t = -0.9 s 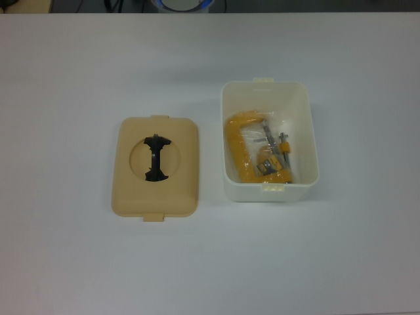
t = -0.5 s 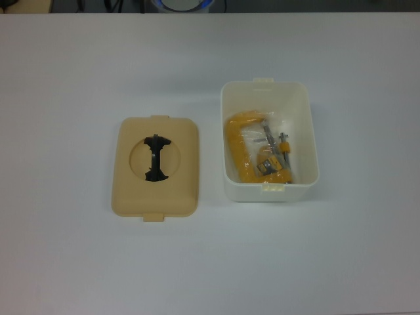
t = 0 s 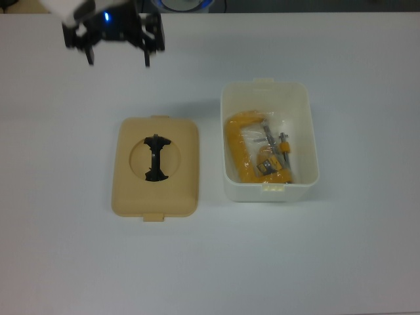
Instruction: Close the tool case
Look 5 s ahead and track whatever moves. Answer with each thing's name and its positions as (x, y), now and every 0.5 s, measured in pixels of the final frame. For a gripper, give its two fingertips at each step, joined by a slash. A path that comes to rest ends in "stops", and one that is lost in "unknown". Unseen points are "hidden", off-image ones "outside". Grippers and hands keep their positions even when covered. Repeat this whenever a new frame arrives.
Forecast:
tan lid with black handle: (156, 167) (156, 167) (156, 167) (156, 167) (156, 167) (156, 167) (156, 167) (147, 169) (151, 145) (175, 112) (226, 110)
gripper: (94, 62)/(145, 64) (101, 110)/(148, 113) (123, 126)/(167, 127) (123, 131)/(161, 132) (121, 135)/(157, 138) (131, 146)/(164, 148) (149, 149)/(159, 150) (148, 150)/(153, 151) (148, 124)/(154, 125) (170, 83)/(175, 83) (217, 81)/(223, 80)

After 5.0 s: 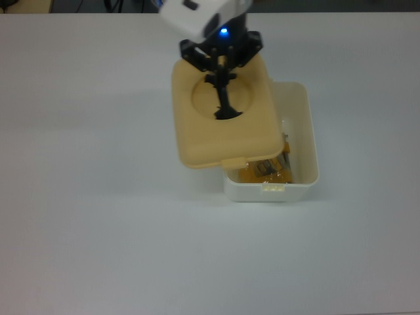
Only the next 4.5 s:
tan lid with black handle: (226, 110) (259, 109) (262, 121) (264, 128) (268, 126) stops
gripper: (217, 81)/(223, 80) (254, 81)/(259, 80) (259, 95)/(265, 94) (264, 104)/(269, 104) (268, 104)/(278, 103) (258, 108)/(289, 108) (251, 101)/(296, 101) (229, 66)/(277, 69) (159, 42)/(210, 44) (139, 38)/(189, 40)

